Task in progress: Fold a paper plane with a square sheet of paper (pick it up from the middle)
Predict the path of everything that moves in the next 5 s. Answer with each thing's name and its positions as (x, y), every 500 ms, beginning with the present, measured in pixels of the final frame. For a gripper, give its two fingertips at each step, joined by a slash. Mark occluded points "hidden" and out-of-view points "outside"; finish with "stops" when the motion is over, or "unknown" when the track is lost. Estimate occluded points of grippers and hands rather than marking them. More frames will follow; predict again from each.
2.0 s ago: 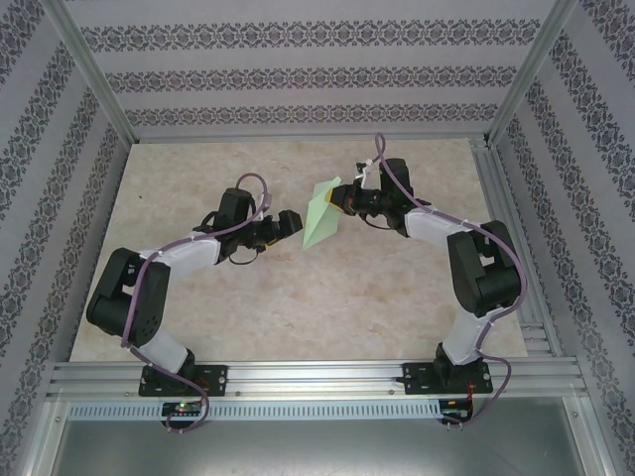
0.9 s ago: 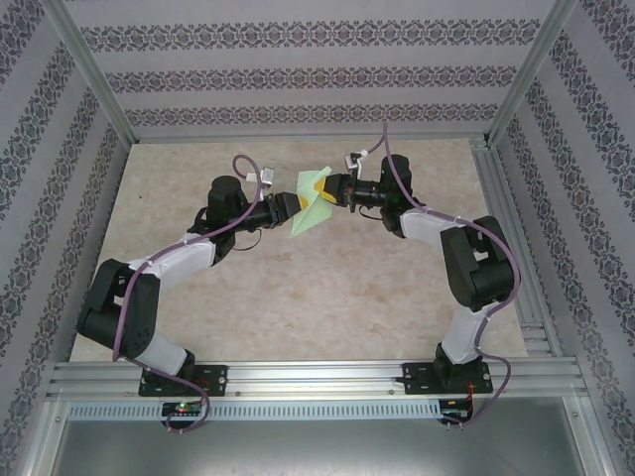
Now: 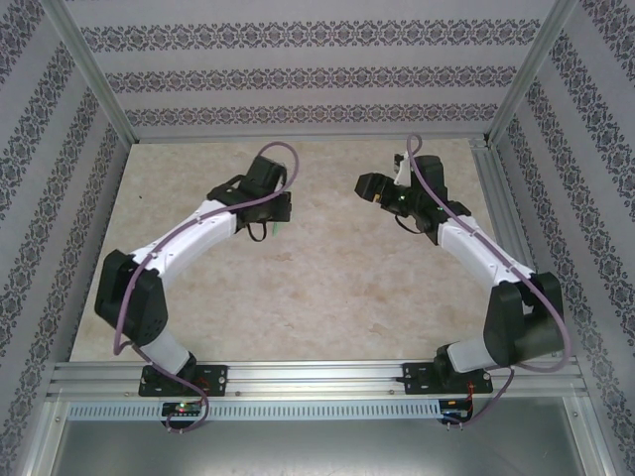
light green folded paper: (278, 212) (286, 219) (294, 226) (302, 233) stops
robot's left gripper: (281, 208)/(283, 208) (290, 228)/(293, 230) (294, 238)/(313, 243) (238, 235)/(268, 224) (231, 242)/(259, 226) (258, 245)/(277, 234) (283, 245)/(295, 238) (287, 243)/(294, 239) (291, 238)/(294, 237) stops
robot's right gripper: (355, 185)/(372, 194) (372, 204)/(392, 214) (377, 207)/(395, 216) (302, 225)/(315, 225) (290, 245)/(300, 244) (305, 243)/(311, 243) (305, 243)/(310, 243) (305, 242)/(310, 243) (306, 241)/(311, 242) (311, 233)/(328, 231) (303, 253)/(317, 243)

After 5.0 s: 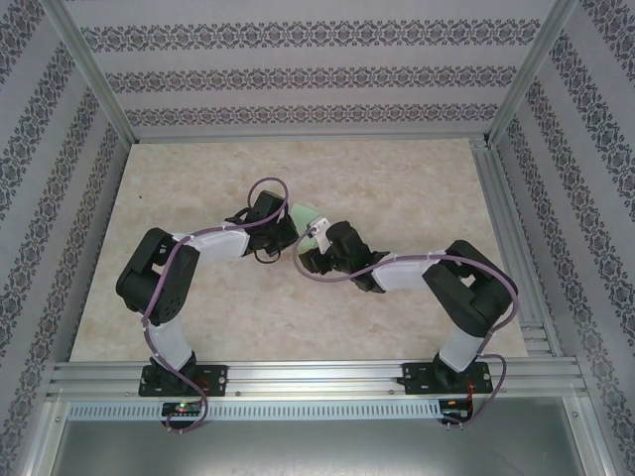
robot's left gripper: (294, 238)/(295, 238) (294, 239)/(295, 238) (290, 240)/(295, 236) (289, 243)/(290, 242) (288, 244)/(290, 242) (288, 243)/(290, 241) (283, 241)/(288, 237) (279, 244)/(289, 236) (279, 245)/(290, 235) (286, 241)/(287, 240) (287, 241)/(287, 240)
robot's right gripper: (303, 253)/(316, 243) (300, 262)/(308, 255) (304, 262)/(307, 258) (304, 266)/(312, 257) (292, 258)/(303, 246) (291, 248)/(296, 243) (296, 253)/(297, 251) (298, 255)/(300, 253) (296, 250)/(298, 248) (294, 252)/(299, 246) (292, 255)/(301, 246)

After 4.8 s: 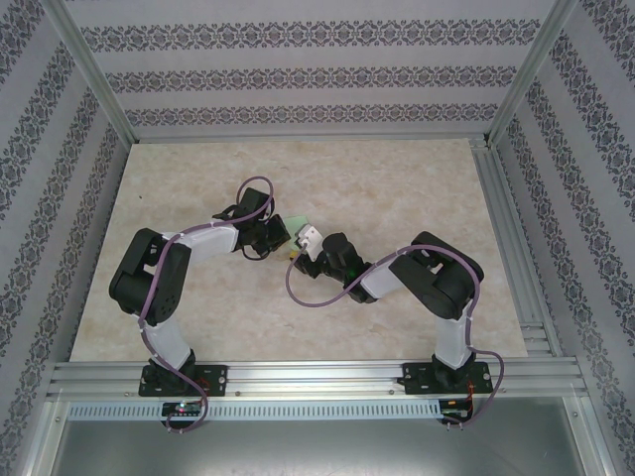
light green folded paper: (300, 238) (300, 238) (303, 239) (306, 240) (310, 240) (312, 239) (315, 237) (318, 238) stops
robot's left gripper: (287, 241)/(287, 240) (287, 240)/(287, 240) (273, 237)/(285, 227) (272, 239)/(286, 229) (287, 240)/(294, 236) (291, 242)/(296, 238) (294, 238)/(299, 235) (300, 236)/(304, 233) (304, 232)/(308, 230) stops
robot's right gripper: (292, 253)/(301, 243) (296, 253)/(300, 248) (300, 250)/(301, 250) (307, 242)/(307, 242) (307, 250)/(308, 250) (311, 247)/(312, 247) (317, 245)/(317, 245) stops

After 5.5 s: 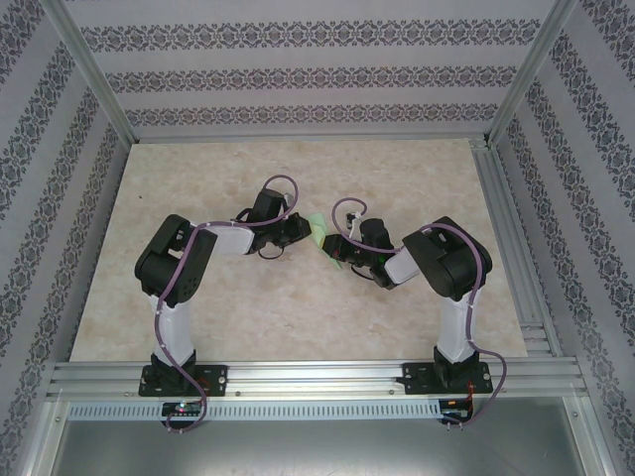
robot's left gripper: (307, 232)/(310, 231) (309, 232)/(311, 231) (311, 231)/(313, 230) (311, 231)/(313, 230) (311, 232)/(313, 231) (311, 232)/(313, 231) (311, 232)/(313, 231) (311, 232)/(313, 231) (310, 229)/(317, 226) (315, 229)/(324, 226) (320, 235)/(325, 233)
robot's right gripper: (321, 243)/(321, 243) (321, 243)/(321, 243) (321, 243)/(321, 243) (320, 241)/(322, 243) (325, 248)/(329, 250) (329, 244)/(338, 245) (326, 246)/(335, 246) (327, 252)/(332, 252) stops

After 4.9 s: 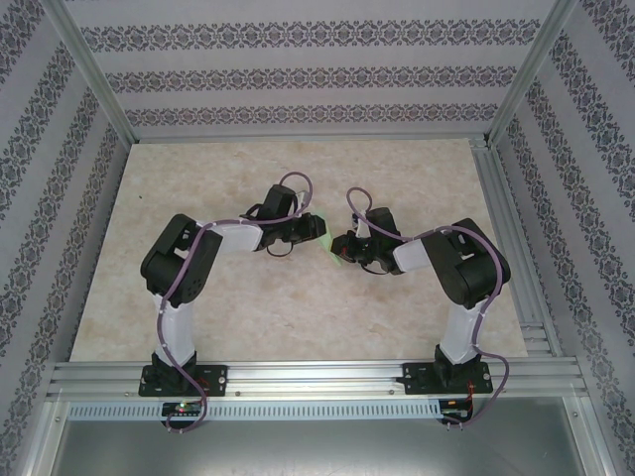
robot's right gripper: (329, 249)/(329, 249) (329, 249)/(329, 249) (328, 249)/(329, 249) (329, 250)/(332, 252) (332, 254)/(333, 255) (333, 259)/(336, 260) (334, 259)/(336, 259) (335, 261)/(338, 262) (337, 262)/(337, 262) (332, 245)/(335, 246) (324, 251)/(326, 251)

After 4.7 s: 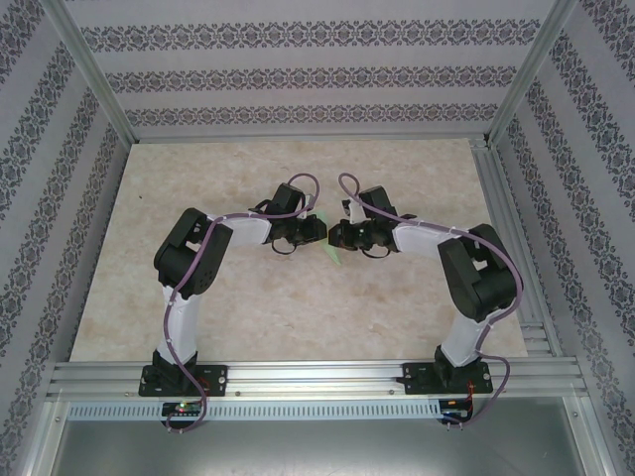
robot's left gripper: (322, 237)/(326, 236) (322, 237)/(326, 236) (322, 237)/(326, 236) (322, 237)/(326, 236) (323, 236)/(328, 235) (323, 236)/(328, 235) (321, 232)/(326, 231) (312, 223)/(317, 222) (303, 216)/(308, 214) (290, 206)/(296, 204) (261, 195)/(276, 191)
robot's right gripper: (327, 241)/(329, 241) (326, 256)/(327, 256) (327, 260)/(328, 260) (333, 263)/(333, 263) (332, 259)/(333, 260) (327, 251)/(328, 252) (329, 253)/(330, 253) (329, 253)/(330, 254) (329, 253)/(330, 254) (329, 253)/(330, 253) (326, 230)/(339, 234)

